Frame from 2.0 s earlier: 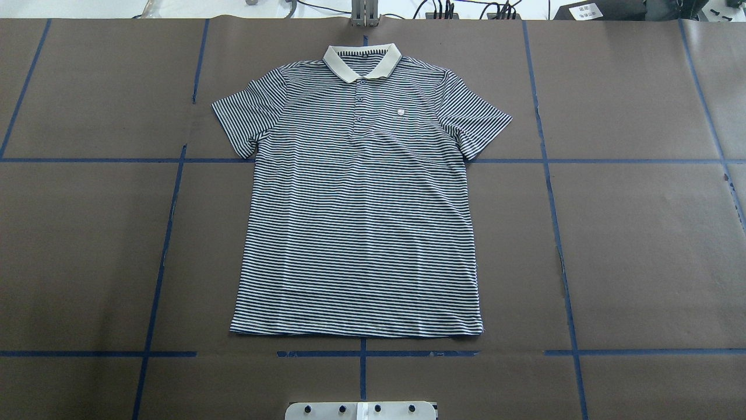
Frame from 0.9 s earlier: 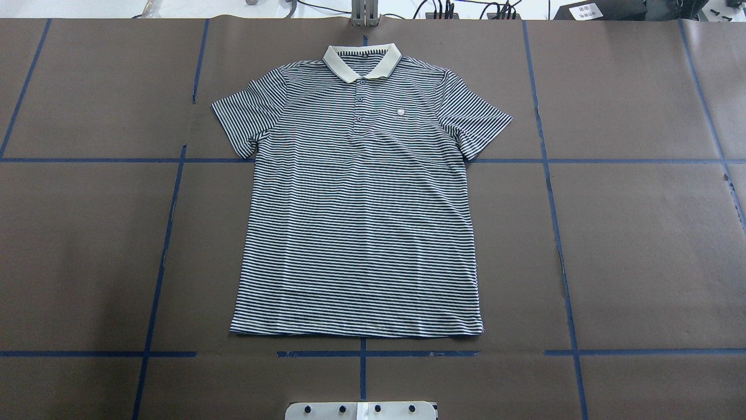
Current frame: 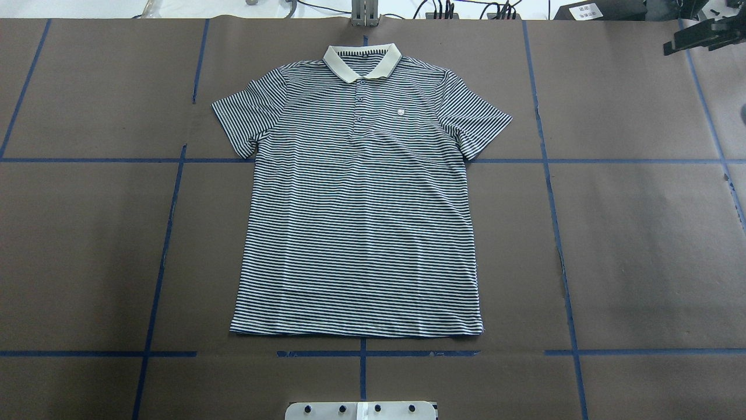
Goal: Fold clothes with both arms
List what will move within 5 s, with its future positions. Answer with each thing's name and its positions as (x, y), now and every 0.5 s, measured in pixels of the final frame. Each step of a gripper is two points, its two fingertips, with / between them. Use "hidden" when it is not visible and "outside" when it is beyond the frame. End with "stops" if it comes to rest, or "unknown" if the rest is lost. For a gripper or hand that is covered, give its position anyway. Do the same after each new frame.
robot's right gripper: (661, 51)/(702, 47) (521, 78)/(559, 81) (488, 101)/(519, 104) (495, 109)/(522, 111) (493, 110)/(520, 112) (489, 115)/(515, 116) (488, 115)/(508, 117) (494, 109)/(494, 109) (501, 103)/(503, 103) (499, 105)/(516, 106) (501, 115)/(518, 115)

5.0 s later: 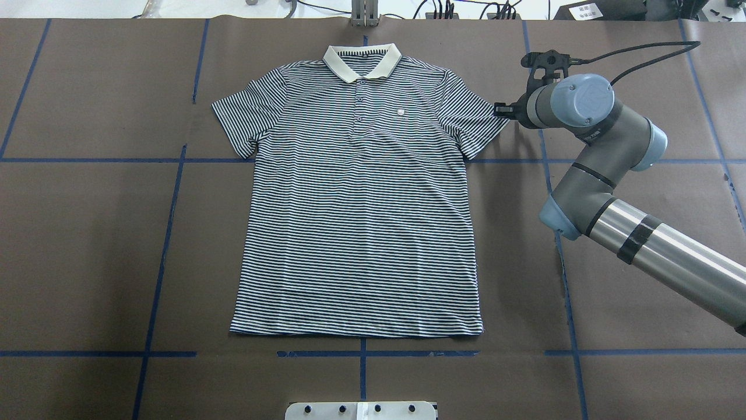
robot's left gripper: outside outside outside outside outside outside outside outside outside outside (26, 66)/(59, 77)
robot's right gripper: (501, 114)/(518, 115) (498, 118)/(514, 119) (497, 121)/(513, 122) (500, 122)/(512, 122) (504, 116)/(504, 116) (488, 99)/(489, 99) (435, 98)/(436, 98) (409, 95)/(409, 95) (387, 81)/(406, 85) (419, 54)/(463, 55) (533, 51)/(579, 45)

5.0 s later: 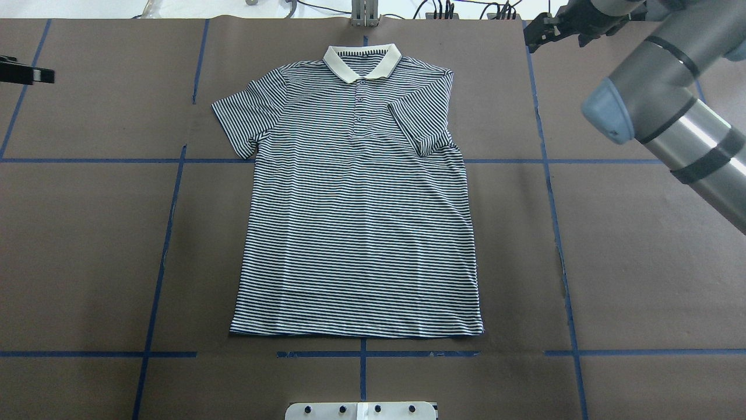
robot's left gripper: (19, 65)/(52, 78) (156, 84)/(185, 79) (190, 82)/(213, 80) (199, 81)/(221, 83) (210, 87)/(231, 89) (212, 95)/(232, 97) (211, 97)/(231, 99) (211, 101)/(230, 104) (214, 104)/(229, 106) (228, 101)/(229, 101) (263, 96)/(264, 96)
robot's right gripper: (530, 50)/(576, 44) (569, 69)/(613, 65) (572, 71)/(616, 67) stops

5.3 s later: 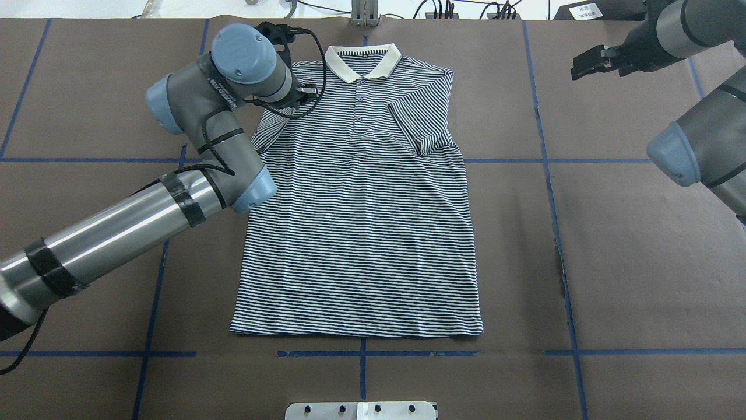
robot's left gripper: (295, 104)/(296, 104) (306, 107)/(316, 107) (286, 112)/(327, 116) (254, 160)/(298, 166) (234, 245)/(277, 246) (235, 298)/(264, 296) (235, 322)/(262, 320) (234, 325)/(260, 324) (230, 326)/(256, 324) (228, 327)/(253, 326) (238, 327)/(250, 326)
robot's right gripper: (573, 75)/(617, 72) (568, 78)/(611, 74) (535, 95)/(579, 99) (495, 189)/(538, 200) (481, 266)/(524, 278) (477, 279)/(521, 291) stops

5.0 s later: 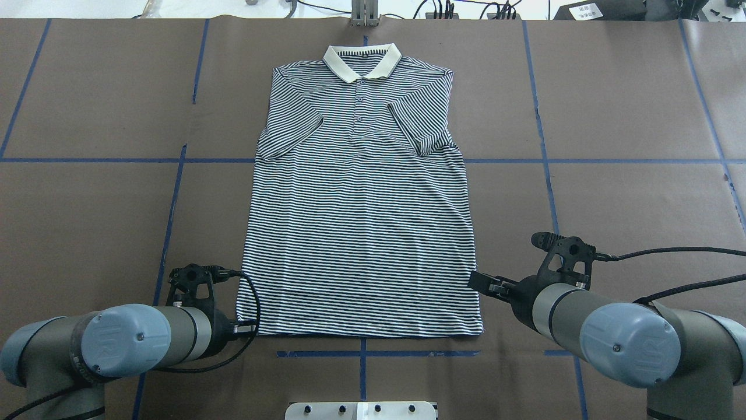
robot's left gripper: (238, 327)/(250, 326) (242, 327)/(245, 327) (242, 326)/(243, 326) (243, 324)/(244, 324) (247, 323)/(248, 323) (255, 323)/(256, 323) stops
robot's right gripper: (476, 277)/(520, 290) (475, 278)/(520, 291) (464, 285)/(507, 298) (458, 298)/(493, 310) (457, 308)/(493, 320) (460, 317)/(491, 327) (463, 323)/(487, 331) (461, 328)/(485, 336) (461, 328)/(482, 335) (474, 318)/(474, 318) (483, 308)/(484, 308)

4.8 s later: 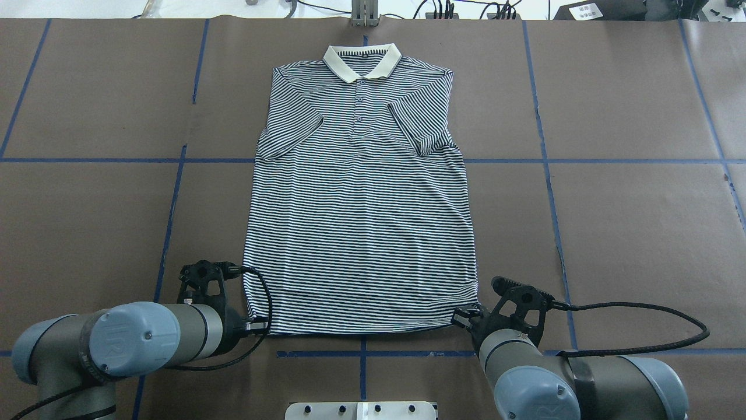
striped polo shirt: (360, 198) (365, 210) (365, 242) (363, 208) (361, 181) (358, 173) (357, 168) stops
robot's left gripper: (257, 323)/(258, 323) (251, 340)/(253, 340) (232, 330)/(234, 330) (227, 221)/(228, 221) (228, 132)/(229, 132) (248, 103)/(249, 103) (250, 105)/(251, 105) (253, 113)/(255, 113) (223, 136)/(258, 140) (235, 199)/(271, 200) (247, 214)/(269, 213)
robot's right gripper: (479, 310)/(479, 310) (490, 312)/(490, 312) (515, 307)/(515, 307) (523, 240)/(523, 240) (484, 162)/(485, 162) (459, 121)/(459, 121) (459, 113)/(459, 113) (460, 114)/(461, 115) (452, 100)/(482, 107) (452, 96)/(492, 104) (452, 96)/(493, 103)

